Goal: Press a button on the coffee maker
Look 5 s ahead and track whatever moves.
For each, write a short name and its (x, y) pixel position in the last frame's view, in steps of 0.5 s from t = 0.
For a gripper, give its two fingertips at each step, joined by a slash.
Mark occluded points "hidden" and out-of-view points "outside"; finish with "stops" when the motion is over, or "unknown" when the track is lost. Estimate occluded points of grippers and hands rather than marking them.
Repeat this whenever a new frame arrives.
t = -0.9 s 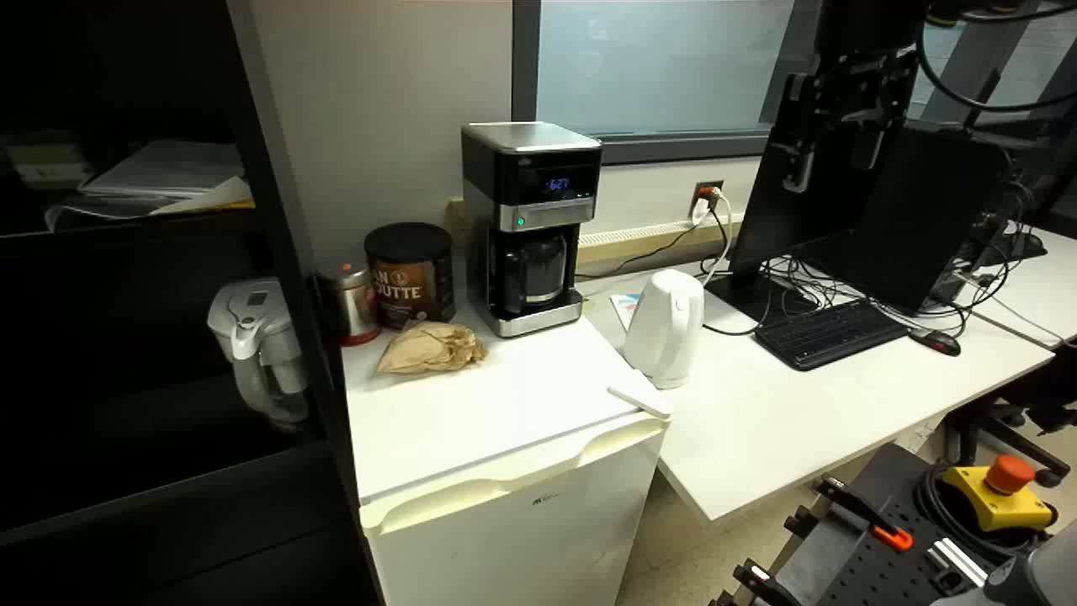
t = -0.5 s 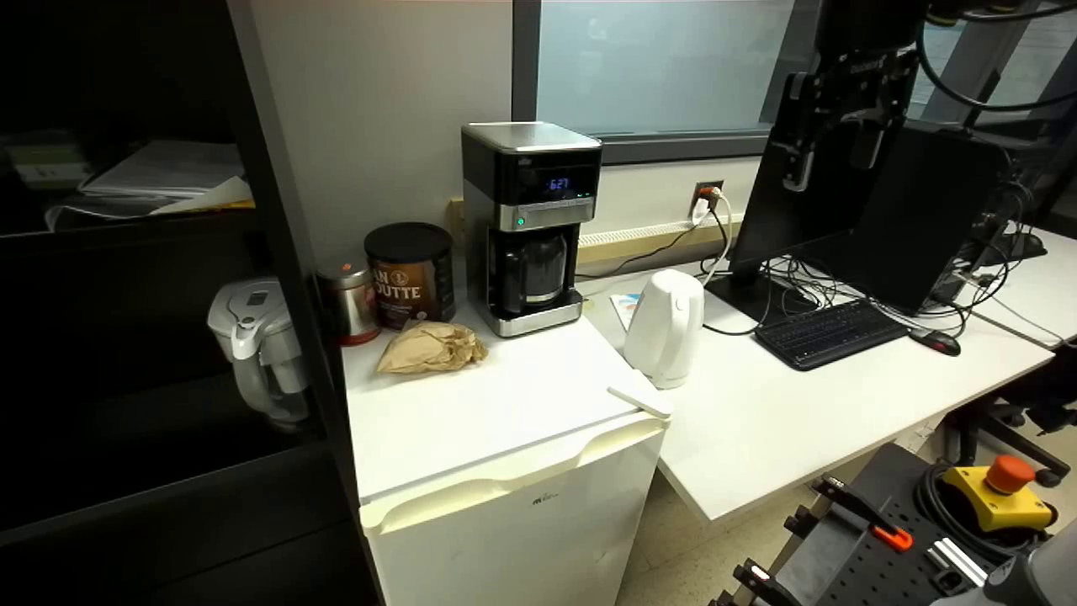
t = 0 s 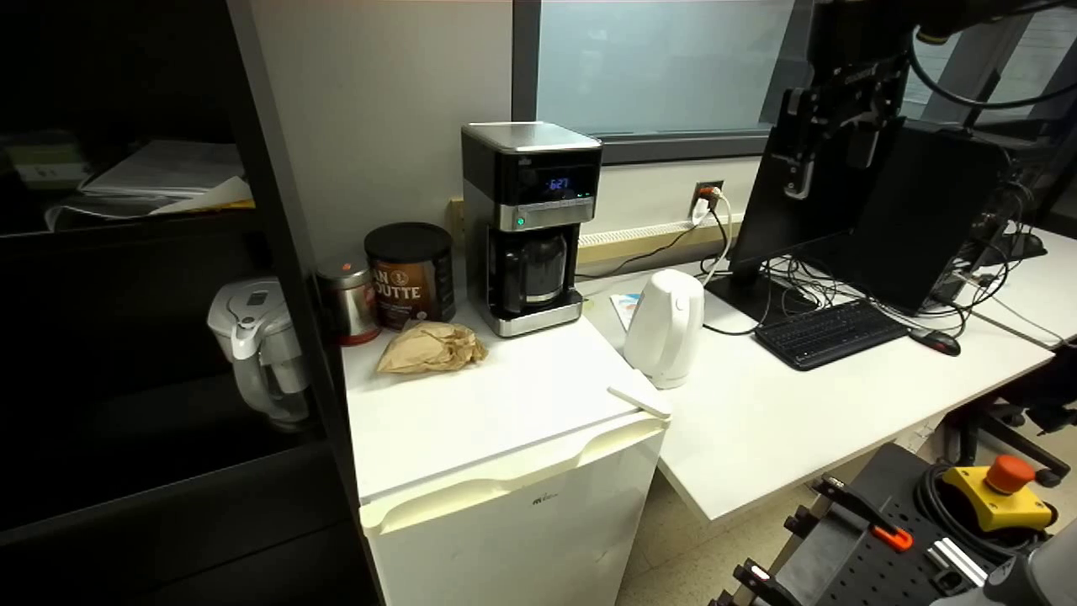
gripper: (856, 164)/(798, 192) (801, 159)/(766, 202) (727, 167)/(714, 212) (676, 187)/(675, 206) (649, 198)/(649, 199) (626, 197)/(626, 198) (608, 200)/(608, 201) (592, 203)/(592, 203) (582, 206)/(582, 207) stops

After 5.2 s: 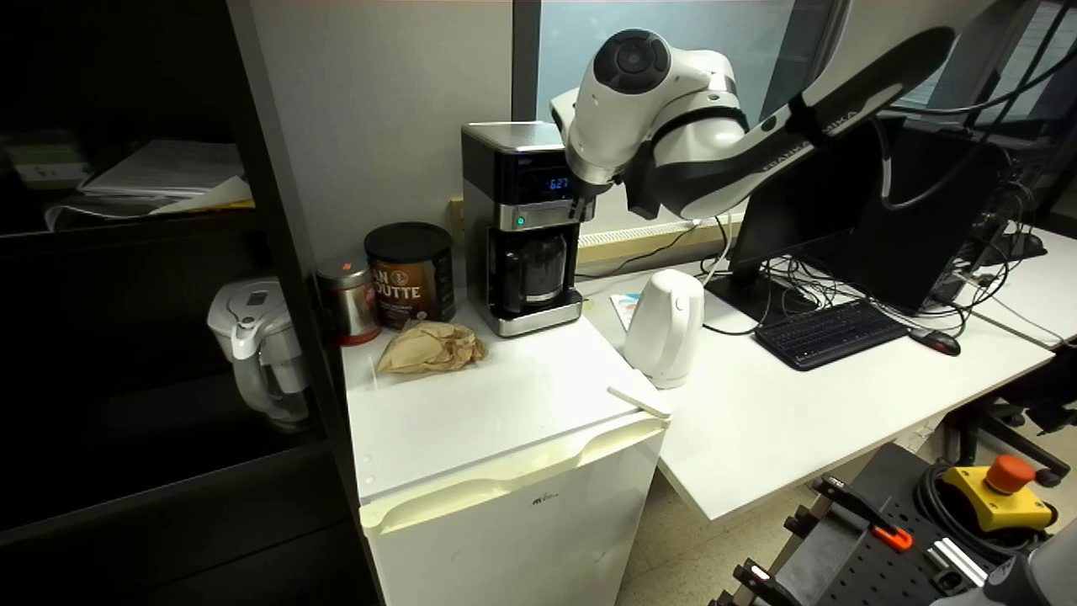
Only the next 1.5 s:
gripper: (577, 205)/(577, 206) (585, 206)/(584, 207) (602, 207)/(602, 207) (613, 215)/(613, 216)

